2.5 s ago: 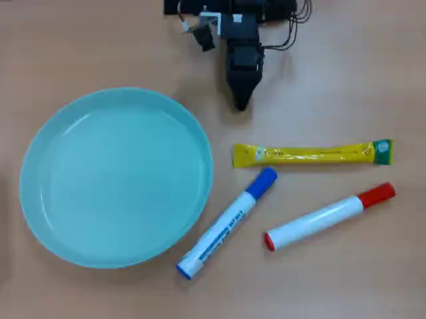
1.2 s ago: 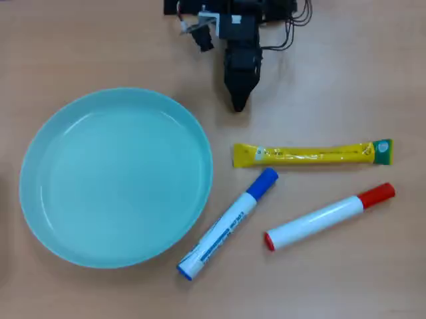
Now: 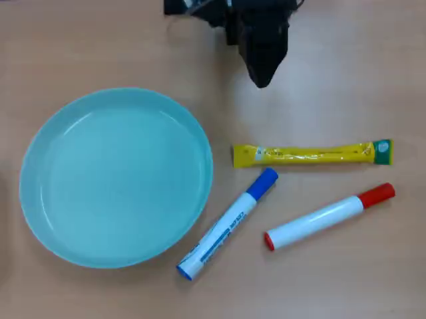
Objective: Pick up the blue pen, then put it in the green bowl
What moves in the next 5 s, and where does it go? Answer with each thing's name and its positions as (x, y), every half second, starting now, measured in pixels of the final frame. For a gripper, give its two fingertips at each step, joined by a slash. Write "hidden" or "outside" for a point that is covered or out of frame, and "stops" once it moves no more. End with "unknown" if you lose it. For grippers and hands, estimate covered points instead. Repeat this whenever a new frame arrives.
gripper: (263, 93)/(262, 92) (268, 103)/(267, 101) (266, 137)/(264, 135) (267, 174)/(252, 162) (271, 183)/(247, 171) (276, 194)/(245, 181) (281, 201)/(245, 185) (281, 210)/(245, 193) (277, 214)/(244, 193) (254, 205)/(244, 198) (247, 198)/(245, 197)

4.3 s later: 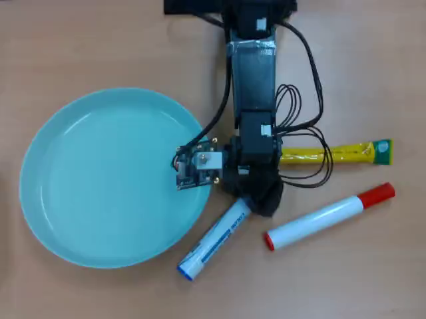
white marker pen with blue cap: (228, 223) (225, 224) (226, 223) (243, 202) (241, 159) (204, 122) (144, 99) (127, 116) (124, 138) (129, 144) (134, 146)
gripper: (268, 213)/(244, 196) (246, 199)/(244, 197) (253, 197)/(250, 195) (271, 182)/(268, 181) (283, 154)/(281, 152) (255, 135)/(254, 133) (177, 126)/(178, 123) (153, 153)/(154, 151) (155, 165)/(156, 162) (160, 167)/(161, 163) (149, 196)/(166, 157)

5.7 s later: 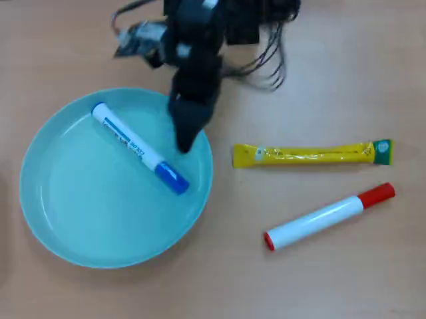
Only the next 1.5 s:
gripper: (179, 157)/(197, 115) (223, 108)/(230, 75) (244, 92)/(244, 83) (242, 101)/(242, 97)

